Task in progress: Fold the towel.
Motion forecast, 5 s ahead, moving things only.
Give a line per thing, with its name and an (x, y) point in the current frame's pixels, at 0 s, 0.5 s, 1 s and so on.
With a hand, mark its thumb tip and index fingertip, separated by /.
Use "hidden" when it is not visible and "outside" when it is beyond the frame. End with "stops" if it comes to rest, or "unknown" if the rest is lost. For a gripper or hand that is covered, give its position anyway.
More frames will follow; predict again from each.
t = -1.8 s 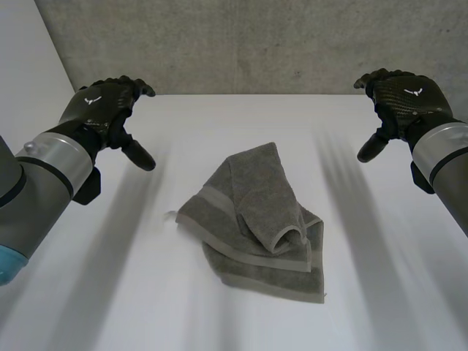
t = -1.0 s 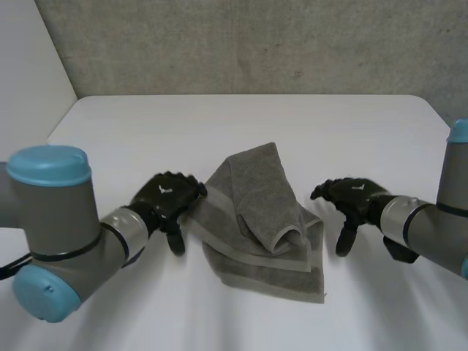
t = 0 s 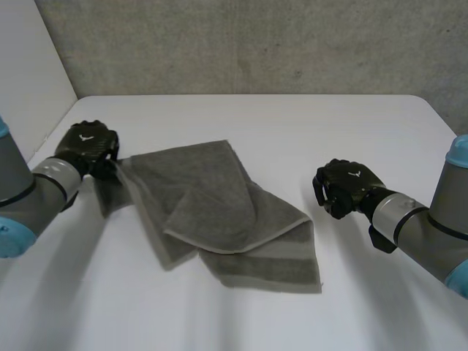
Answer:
gray towel: (213, 214) (211, 216) (211, 216) (212, 216) (211, 215) (208, 212) (211, 210) (236, 207) (269, 198) (267, 202) (245, 162)
left robot hand: (113, 175)/(115, 161) (156, 232)/(172, 183) (183, 246)/(195, 211) (181, 216)/(186, 200) (155, 191)/(159, 175) (127, 176)/(130, 160) (128, 175)/(132, 159) (147, 212)/(149, 197) (158, 230)/(162, 215) (133, 220)/(139, 205) (119, 128)/(124, 115)
right robot hand: (328, 209)/(321, 203) (316, 232)/(300, 195) (303, 232)/(288, 205) (306, 204)/(295, 192) (297, 212)/(287, 187) (279, 245)/(270, 202) (296, 253)/(287, 216) (343, 202)/(332, 182) (386, 164)/(377, 149) (390, 191)/(378, 176) (373, 132)/(363, 119)

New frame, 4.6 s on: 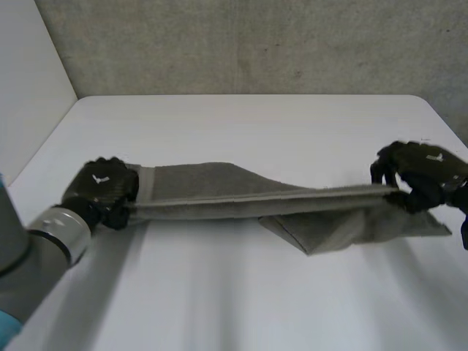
gray towel: (265, 204) (240, 151) (233, 140) (241, 165) (253, 198) (253, 196) (253, 194) (252, 196) (252, 196) (325, 205) (292, 206)
left robot hand: (127, 217)/(132, 202) (117, 106)/(122, 93) (108, 129)/(114, 112) (107, 153)/(114, 138) (110, 179)/(117, 166) (129, 175)/(136, 161) (148, 170)/(156, 156) (127, 175)/(146, 122) (135, 207)/(146, 150) (130, 207)/(140, 148) (135, 206)/(146, 147)
right robot hand: (389, 199)/(376, 184) (369, 115)/(360, 102) (364, 125)/(354, 112) (386, 144)/(374, 132) (412, 167)/(399, 153) (393, 171)/(381, 155) (375, 175)/(363, 157) (390, 176)/(371, 121) (385, 224)/(371, 205) (467, 196)/(467, 179) (315, 203)/(306, 189)

